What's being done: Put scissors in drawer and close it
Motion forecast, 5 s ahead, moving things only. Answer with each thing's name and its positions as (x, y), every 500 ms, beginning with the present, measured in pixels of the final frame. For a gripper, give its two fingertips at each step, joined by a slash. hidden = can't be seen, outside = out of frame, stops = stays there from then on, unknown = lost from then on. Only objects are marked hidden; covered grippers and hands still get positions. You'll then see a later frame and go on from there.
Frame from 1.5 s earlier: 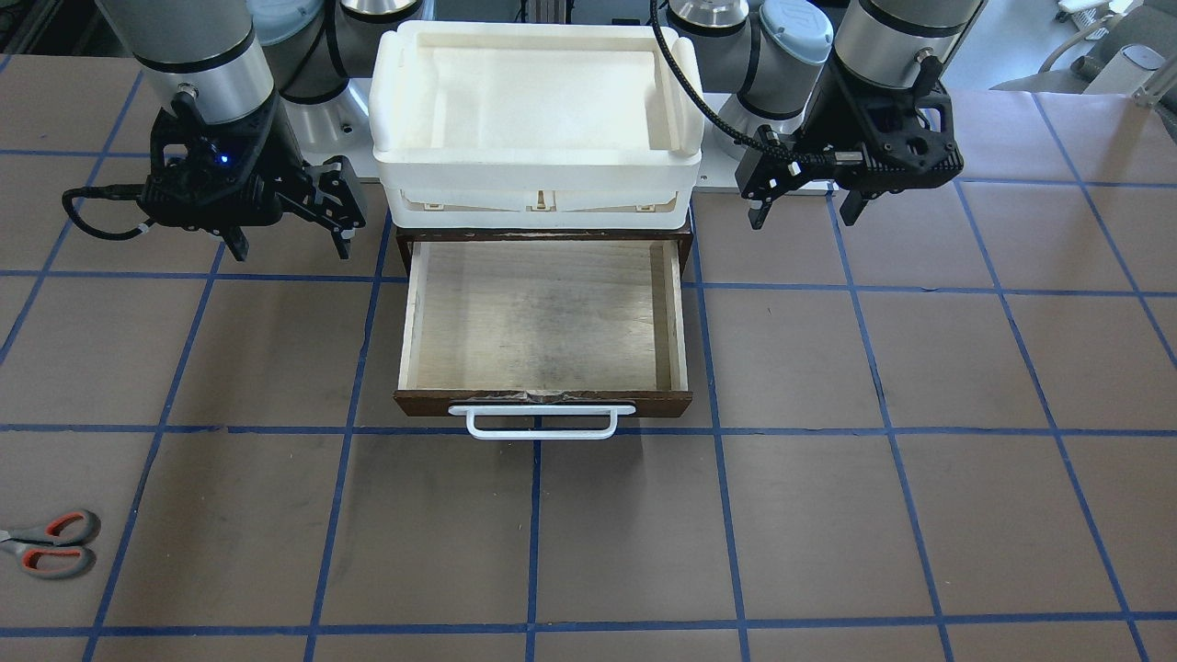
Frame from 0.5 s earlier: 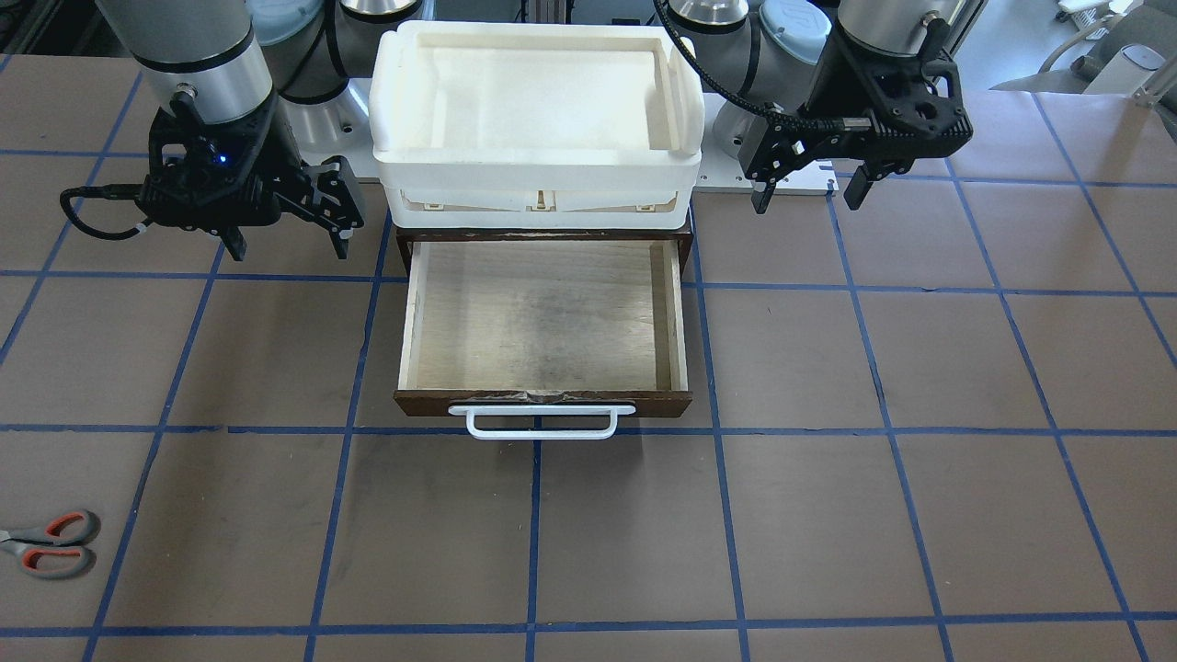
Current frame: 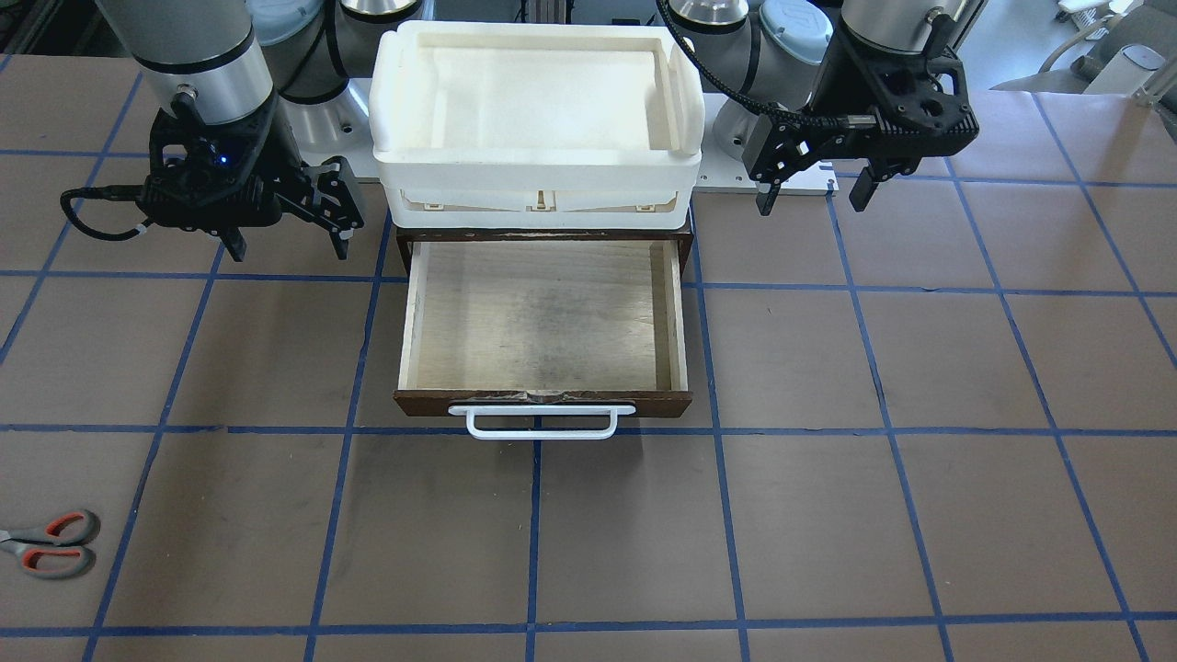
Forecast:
left gripper: (239, 259)/(342, 257) (238, 262)/(342, 260) (238, 265)/(342, 263) (201, 300)/(305, 286) (134, 363)/(235, 326) (68, 423)/(166, 364) (18, 455)/(104, 389) (11, 485)/(77, 422) (6, 514)/(50, 455) (0, 543)/(23, 488) (0, 551)/(38, 496)
right gripper: (763, 213)/(857, 210) (764, 216)/(858, 213) (765, 218)/(860, 217) (768, 219)/(864, 218) (773, 219)/(871, 218) (778, 219)/(877, 217) (780, 215)/(879, 213) (776, 224)/(874, 222) (771, 232)/(868, 230) (767, 241)/(863, 239) (773, 229)/(872, 228)

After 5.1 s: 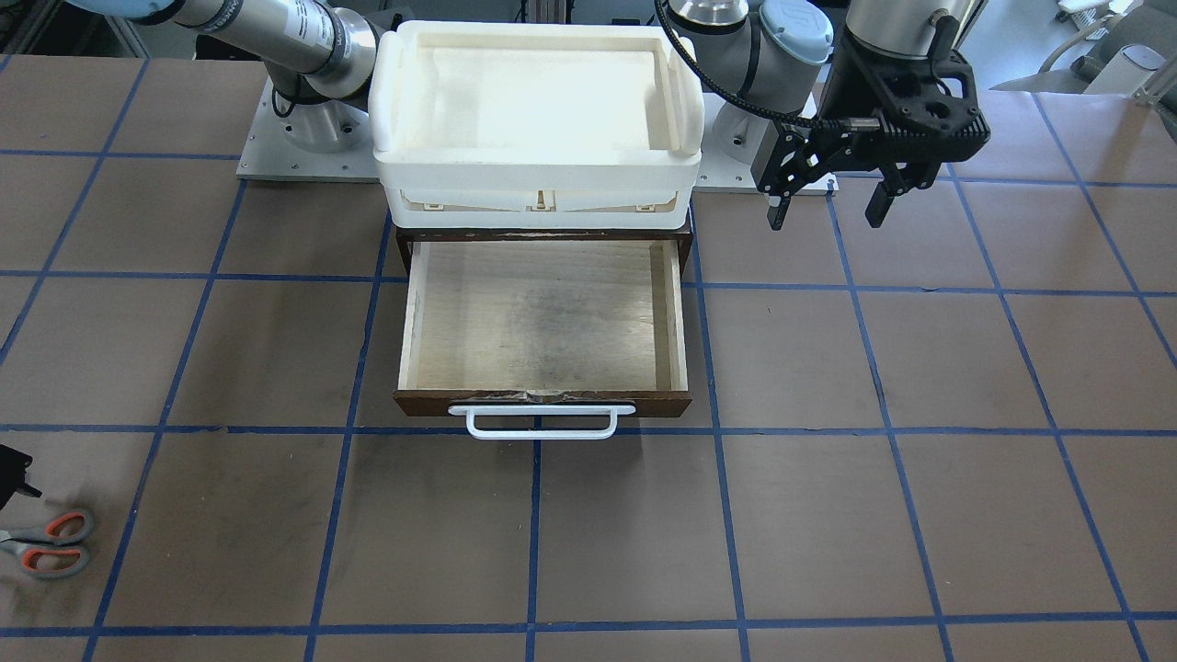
scissors with orange-grey handles: (11, 541) (11, 537) (11, 533) (28, 512) (60, 475) (166, 429) (318, 376) (412, 358) (505, 340) (550, 331) (550, 330)
left gripper: (0, 552)/(40, 496) (0, 547)/(28, 505) (0, 543)/(15, 514) (16, 523)/(27, 499) (46, 491)/(59, 463) (149, 443)/(162, 417) (298, 386)/(308, 367) (394, 368)/(404, 350) (489, 350)/(498, 333) (538, 343)/(545, 326) (544, 345)/(547, 326)
right gripper: (774, 228)/(874, 226) (770, 235)/(868, 234) (767, 243)/(863, 241) stops

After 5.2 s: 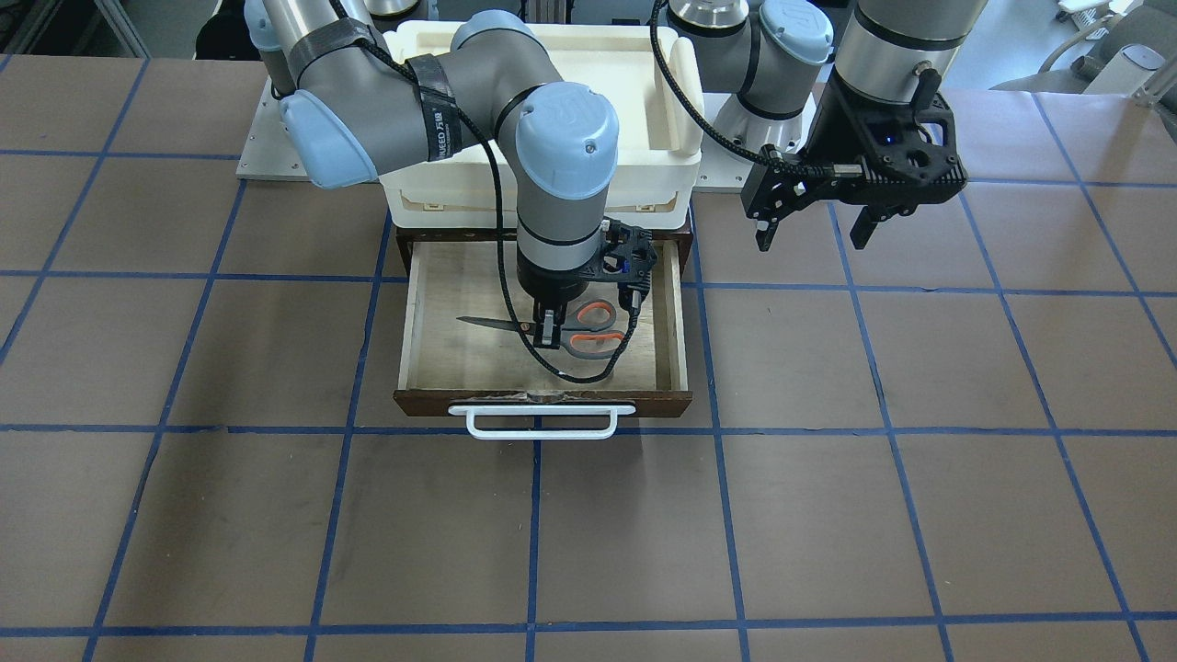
left gripper: (546, 346)/(548, 326) (490, 345)/(522, 318) (434, 344)/(495, 311) (378, 344)/(469, 303) (317, 321)/(415, 291) (256, 298)/(360, 278) (194, 275)/(305, 265) stops
right gripper: (761, 250)/(857, 248) (762, 250)/(858, 248) (763, 250)/(858, 248) (763, 250)/(859, 248) (728, 315)/(823, 313) (693, 380)/(786, 378) (657, 445)/(749, 444) (594, 477)/(685, 476) (531, 507)/(620, 507) (509, 519)/(577, 519) (524, 512)/(556, 512)

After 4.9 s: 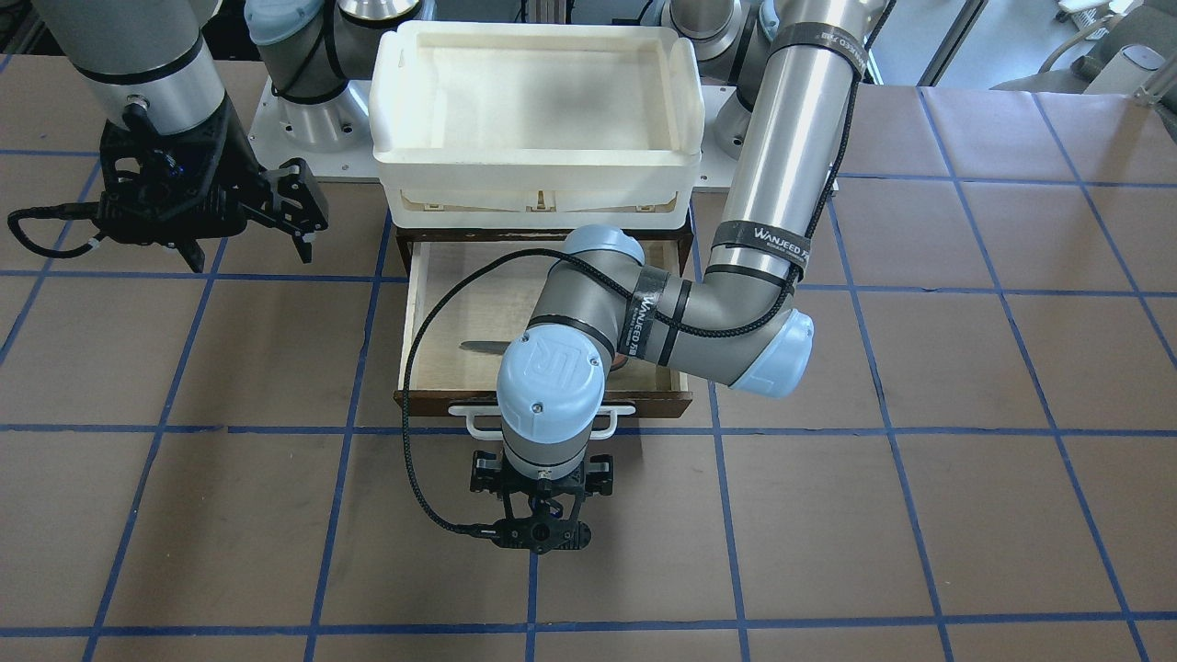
scissors with orange-grey handles: (550, 346) (550, 344) (550, 343) (550, 342) (550, 337) (550, 323) (550, 305) (550, 284) (550, 261) (550, 238) hidden
wooden drawer with white handle: (542, 331) (542, 330) (542, 329) (542, 327) (542, 322) (542, 310) (542, 293) (543, 274) (544, 252) (544, 231) (544, 223)
right gripper: (524, 513)/(557, 513) (522, 503)/(550, 503) (520, 492)/(544, 492) (519, 482)/(537, 482) (515, 471)/(533, 471) (514, 451)/(533, 451) (516, 425)/(535, 425) (520, 398)/(538, 398) (524, 370)/(542, 370) (528, 343)/(546, 343) (525, 334)/(544, 334)

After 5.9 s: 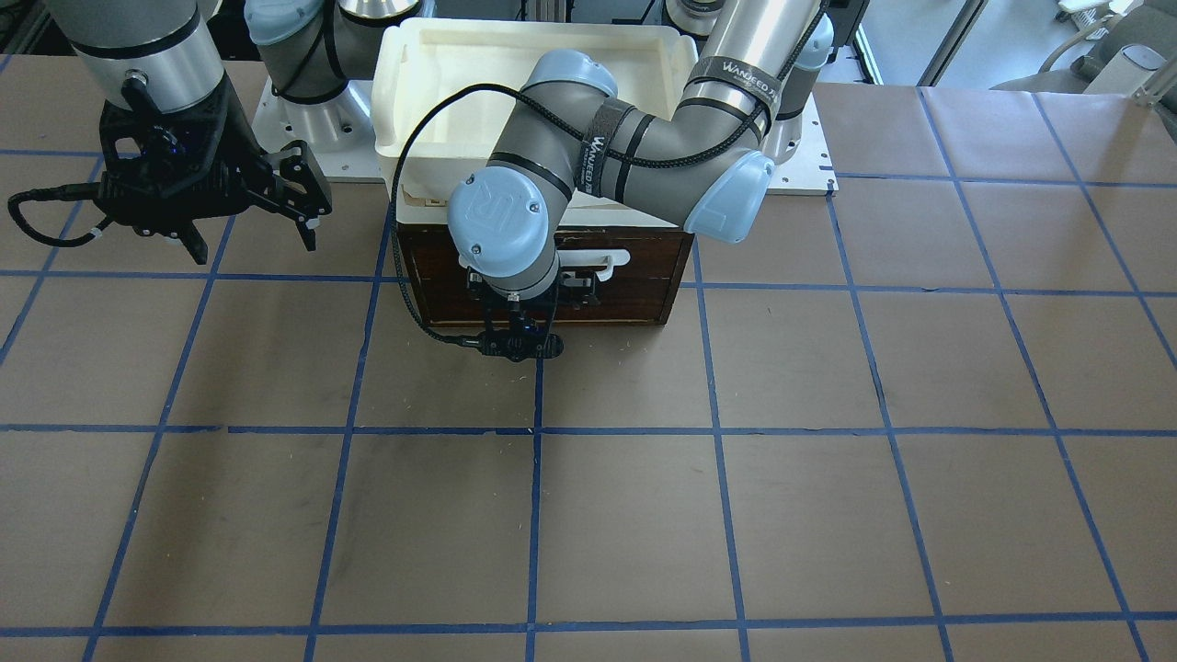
right gripper: (520, 318)/(539, 318) (516, 332)/(564, 332) (520, 283)/(596, 287) (528, 199)/(630, 209) (626, 203)/(725, 210) (718, 209)/(813, 213) (727, 227)/(821, 229) (734, 243)/(828, 243) (737, 243)/(832, 244) stops

